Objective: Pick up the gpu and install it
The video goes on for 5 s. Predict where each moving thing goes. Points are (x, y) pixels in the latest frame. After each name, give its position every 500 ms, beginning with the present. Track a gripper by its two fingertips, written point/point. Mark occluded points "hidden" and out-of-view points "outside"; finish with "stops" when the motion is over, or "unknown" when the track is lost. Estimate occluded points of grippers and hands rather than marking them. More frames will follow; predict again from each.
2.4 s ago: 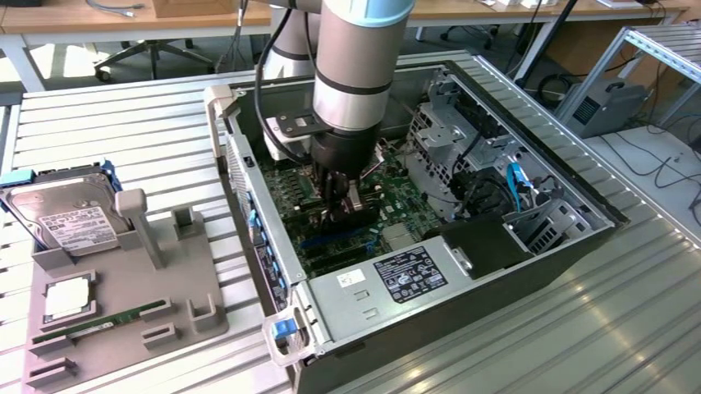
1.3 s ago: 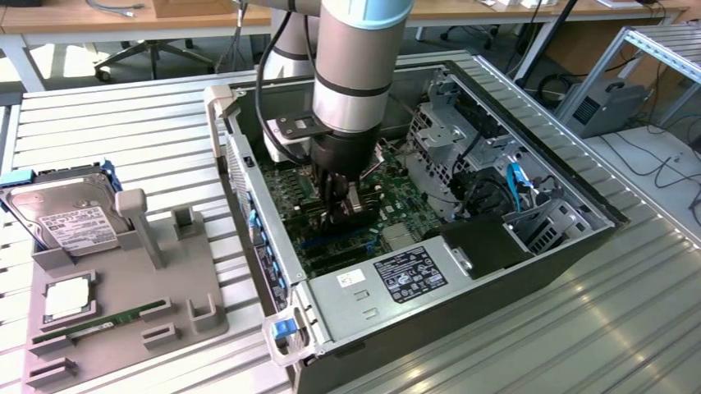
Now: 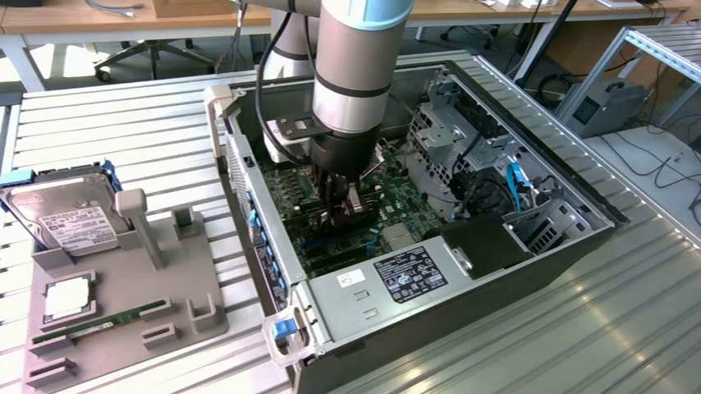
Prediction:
gripper: (327, 216)/(334, 229) (327, 215)/(334, 228) (328, 212)/(335, 225) (329, 208)/(336, 221) (330, 200)/(337, 213) (330, 191)/(337, 204) (329, 188)/(335, 198) (338, 191)/(338, 191) (351, 188)/(351, 188) (359, 186)/(359, 186) (359, 186)/(359, 186)

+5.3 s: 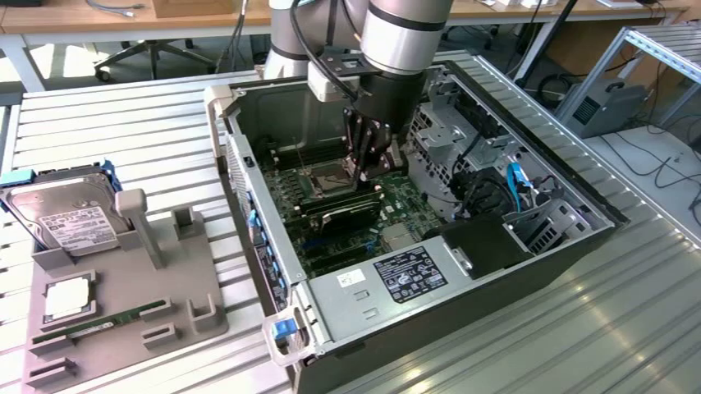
gripper: (359, 186)/(359, 186) (358, 186)/(358, 186) (353, 189)/(353, 189) (349, 193)/(349, 194) (341, 198)/(342, 198) (331, 204)/(331, 205) (324, 208)/(324, 209) (317, 211)/(317, 212) stops

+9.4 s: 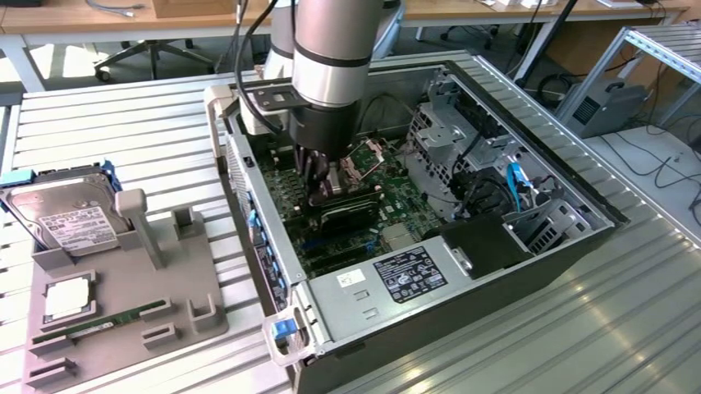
gripper: (310, 209)/(310, 209) (309, 210)/(310, 210) (309, 210)/(309, 210) (310, 203)/(310, 203) (288, 207)/(288, 207) (281, 202)/(281, 203) (283, 213)/(284, 213) stops

